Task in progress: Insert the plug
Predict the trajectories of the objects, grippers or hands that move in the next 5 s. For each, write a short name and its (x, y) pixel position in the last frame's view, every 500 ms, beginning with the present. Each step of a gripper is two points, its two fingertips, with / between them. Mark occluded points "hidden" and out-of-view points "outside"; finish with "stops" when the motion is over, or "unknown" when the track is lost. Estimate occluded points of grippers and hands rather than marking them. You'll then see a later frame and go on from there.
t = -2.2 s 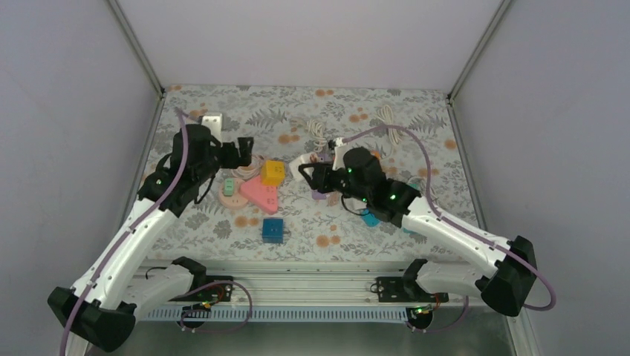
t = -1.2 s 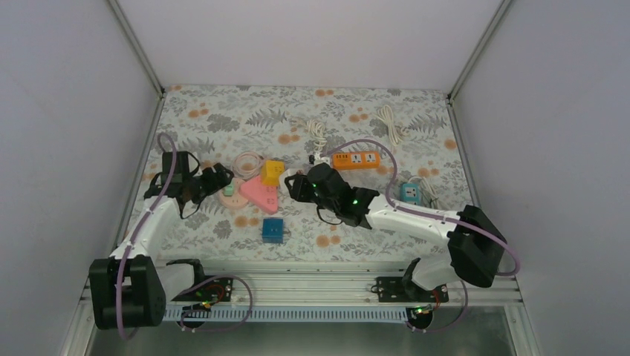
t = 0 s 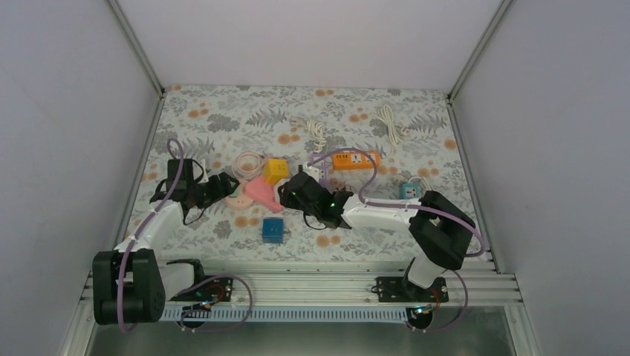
robot's right gripper: (280, 189)/(293, 192) (276, 191)/(289, 193) (276, 191)/(289, 193) (276, 192)/(289, 194) (275, 191)/(288, 192) (275, 192)/(289, 194) (272, 191)/(286, 194) (271, 193)/(285, 195) (269, 192)/(283, 194) (267, 179)/(296, 180) (271, 195)/(294, 192)

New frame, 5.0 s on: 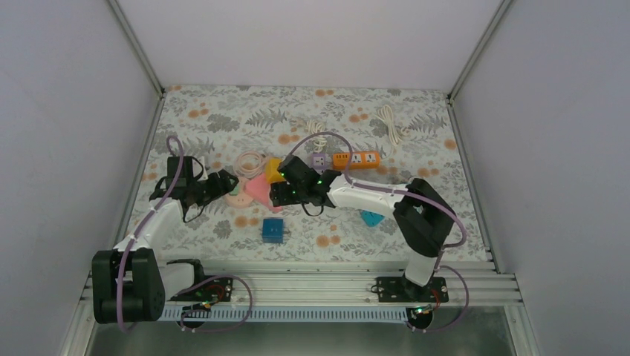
dark blue cube plug: (273, 230) (273, 230) (273, 230) (273, 230) (273, 230) hidden hidden hidden hidden hidden (303, 175)
robot's left gripper: (220, 189)/(237, 179) (220, 189)/(237, 179) (206, 180)/(227, 167) (192, 166)/(217, 155) (176, 153)/(207, 145) (180, 153)/(211, 146) (180, 154)/(211, 148) (181, 157)/(212, 150) (183, 158)/(213, 151) (189, 159)/(218, 152) (219, 149)/(241, 148)
robot's right gripper: (271, 195)/(293, 192) (269, 194)/(284, 194) (256, 188)/(281, 190) (286, 163)/(316, 169) (306, 180)/(335, 180) (260, 234)/(290, 222) (263, 226)/(287, 220) (257, 226)/(287, 220) (267, 227)/(286, 223) (278, 221)/(295, 218) (302, 167)/(317, 170)

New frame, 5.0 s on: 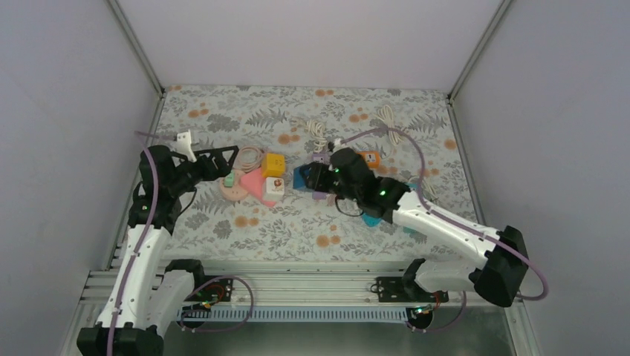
dark blue cube plug: (303, 177) (302, 153) (297, 154) (300, 160) (303, 168) (309, 183) (309, 185) (309, 178) (310, 162) stops
robot's left gripper: (215, 151)/(237, 148) (265, 143)/(283, 156) (287, 145)/(296, 172) (296, 151)/(301, 171) (300, 160)/(303, 179) (307, 177)/(306, 194) (308, 179)/(305, 197) (307, 174)/(303, 197) (308, 159)/(304, 183) (305, 160)/(303, 176) (305, 166)/(303, 184)
robot's right gripper: (300, 171)/(315, 173) (303, 141)/(308, 149) (299, 140)/(300, 152) (303, 140)/(304, 159) (312, 153)/(328, 143) (306, 184)/(310, 155) (303, 190)/(305, 173) (303, 181)/(305, 166) (306, 168)/(308, 151) (305, 169)/(307, 149) (304, 175)/(304, 156)

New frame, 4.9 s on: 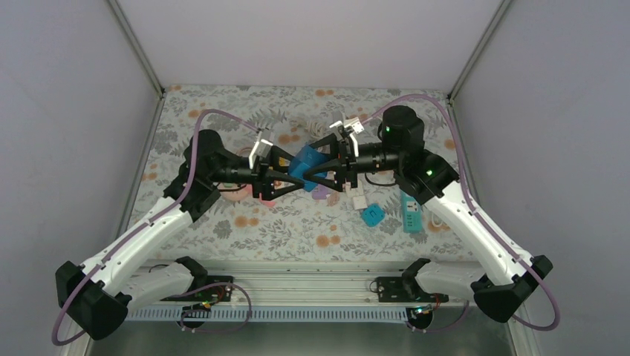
dark blue cube plug: (308, 167) (308, 158) (347, 133) (363, 149) (360, 152) (361, 152) (360, 153) (358, 154) (356, 155) hidden hidden
robot's left gripper: (305, 165)/(303, 183) (302, 158)/(303, 183) (255, 149)/(282, 163) (251, 149)/(278, 162) (255, 151)/(281, 163) stops
robot's right gripper: (304, 175)/(304, 155) (301, 166)/(304, 153) (350, 124)/(364, 125) (357, 142)/(372, 145) (354, 141)/(368, 144) (355, 143)/(369, 145) (354, 144)/(368, 146) (351, 146)/(365, 147) (347, 150)/(362, 151) (341, 148)/(355, 150) (335, 148)/(351, 149)

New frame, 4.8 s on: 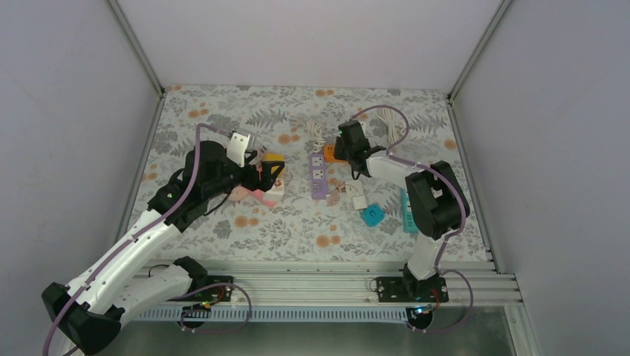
small white charger: (359, 202) (359, 202) (359, 202) (359, 202) hidden hidden (326, 158) (317, 159) (309, 159) (300, 158) (295, 160)
small coiled pink cable: (336, 192) (336, 192) (336, 192) (336, 192) (338, 192) (340, 177) (323, 154) (299, 146) (292, 148) (285, 149) hidden
robot's left gripper: (256, 153)/(283, 164) (256, 153)/(282, 164) (252, 151)/(280, 163) (253, 149)/(281, 161) (252, 150)/(280, 161) (252, 150)/(280, 161) (257, 151)/(283, 161) (287, 158)/(303, 163) (282, 158)/(300, 160) (269, 149)/(284, 154) (286, 158)/(297, 161)
robot's right gripper: (338, 146)/(353, 148) (331, 154)/(356, 156) (346, 152)/(370, 156) (350, 192)/(367, 196) (354, 199)/(367, 201) (355, 192)/(366, 194) (338, 161)/(348, 161) (308, 163)/(317, 159) (299, 164)/(308, 159) (303, 159)/(313, 154) (289, 161)/(298, 153)

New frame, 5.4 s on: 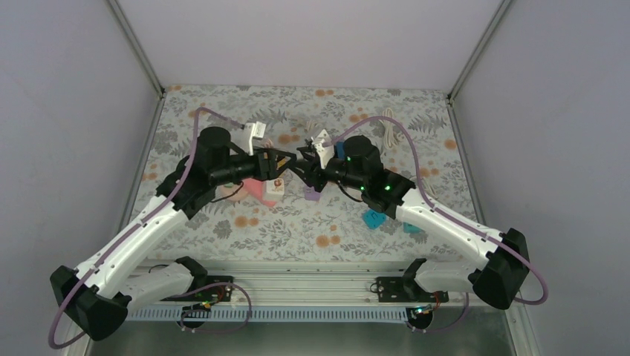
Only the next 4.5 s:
small white charger: (292, 163) (295, 165) (295, 171) (295, 202) (294, 208) hidden hidden hidden hidden (305, 179)
robot's left gripper: (284, 155)/(295, 157) (290, 160)/(298, 162) (290, 165)/(297, 167) (287, 162)/(292, 163) (273, 166)/(284, 168) (294, 199)/(309, 207) (291, 204)/(307, 212) (289, 205)/(304, 213) (291, 201)/(303, 207) (296, 179)/(308, 187)
robot's right gripper: (287, 165)/(295, 155) (288, 171)/(295, 159) (288, 176)/(295, 165) (289, 176)/(301, 159) (305, 193)/(319, 191) (331, 192)/(344, 198) (336, 195)/(349, 201) (335, 194)/(349, 201) (330, 189)/(345, 195) (307, 164)/(321, 163)

